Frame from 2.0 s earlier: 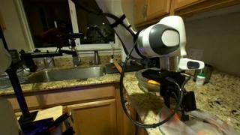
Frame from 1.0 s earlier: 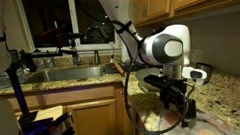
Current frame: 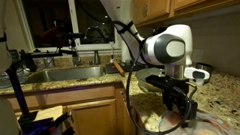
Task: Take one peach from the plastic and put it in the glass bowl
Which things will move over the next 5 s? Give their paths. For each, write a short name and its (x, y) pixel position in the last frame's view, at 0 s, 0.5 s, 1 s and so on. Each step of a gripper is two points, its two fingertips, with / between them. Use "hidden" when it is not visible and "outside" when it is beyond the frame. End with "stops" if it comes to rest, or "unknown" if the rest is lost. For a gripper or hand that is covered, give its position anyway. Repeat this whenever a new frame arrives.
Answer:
red-orange peach: (173, 119) (175, 118) (179, 116) (185, 113) (188, 111) (188, 109) (189, 106) (189, 102) (190, 98) (191, 96) (183, 102)
translucent plastic bag: (195, 126) (195, 125) (198, 125) (201, 124) (203, 123) (203, 122) (204, 120) (205, 118) (205, 117) (206, 115) (201, 119)
gripper: (184, 126)/(171, 116) (184, 125)/(171, 116) (191, 122)/(176, 113) (199, 118)/(184, 111) (199, 115)/(184, 109) (199, 111)/(184, 106) (200, 108)/(184, 103) (200, 102)/(185, 99) (201, 97)/(185, 95) (201, 95)/(186, 93) (194, 102)/(180, 98)

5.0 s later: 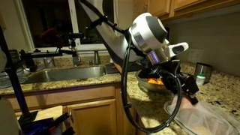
red-orange peach: (183, 102) (181, 109) (177, 115) (175, 120) (176, 118) (177, 118) stops
translucent plastic bag: (201, 119) (199, 122) (197, 124) stops
gripper: (194, 102)/(180, 98) (190, 107)/(176, 102) (186, 116)/(173, 110) (185, 120)/(170, 112) (189, 116)/(172, 108) (192, 113)/(174, 106) (193, 112)/(178, 106) (189, 112)/(183, 110) (185, 111)/(184, 111) (185, 110)/(184, 110) (183, 104)/(182, 104)

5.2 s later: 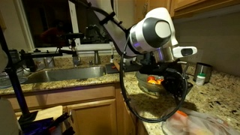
gripper: (181, 104)/(179, 103) (179, 106)/(178, 106) (179, 108)/(178, 107) (181, 110)/(176, 108) (179, 110)/(177, 109) (183, 112)/(171, 106) (183, 112)/(170, 106) (188, 111)/(173, 105) (187, 116)/(173, 109) (188, 114)/(173, 108) (188, 112)/(174, 106)

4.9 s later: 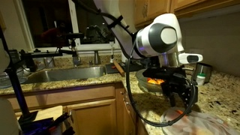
gripper: (188, 112)/(174, 106) (188, 112)/(174, 107) (187, 113)/(173, 107) (186, 118)/(173, 111) (187, 119)/(174, 112) (188, 119)/(174, 112) (188, 120)/(174, 112) (188, 124)/(172, 115) (188, 125)/(173, 116) (188, 124)/(174, 116) (190, 120)/(176, 113)

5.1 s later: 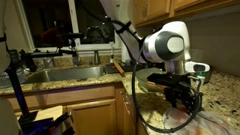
red-orange peach: (181, 113) (183, 106) (185, 102) (187, 98) (187, 95) (186, 92) (185, 90) (183, 91) (181, 95) (175, 110) (173, 116)
translucent plastic bag: (197, 124) (198, 121) (199, 120) (199, 119) (198, 118) (198, 117) (197, 116) (196, 117) (195, 119) (194, 123) (193, 124)
gripper: (190, 120)/(176, 113) (193, 112)/(178, 106) (195, 107)/(180, 102) (197, 103)/(181, 99) (198, 97)/(182, 94) (197, 96)/(180, 93) (196, 93)/(180, 90) (194, 94)/(178, 91) (192, 99)/(176, 95) (184, 116)/(170, 109) (182, 123)/(168, 115)

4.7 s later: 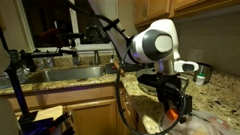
gripper: (182, 120)/(168, 113) (184, 122)/(168, 113) (190, 118)/(170, 108) (189, 119)/(170, 108) (188, 117)/(169, 108) (185, 114)/(166, 105) (183, 114)/(165, 105) (181, 115)/(163, 106) (181, 115)/(163, 106) (182, 118)/(163, 107) (182, 121)/(164, 110)

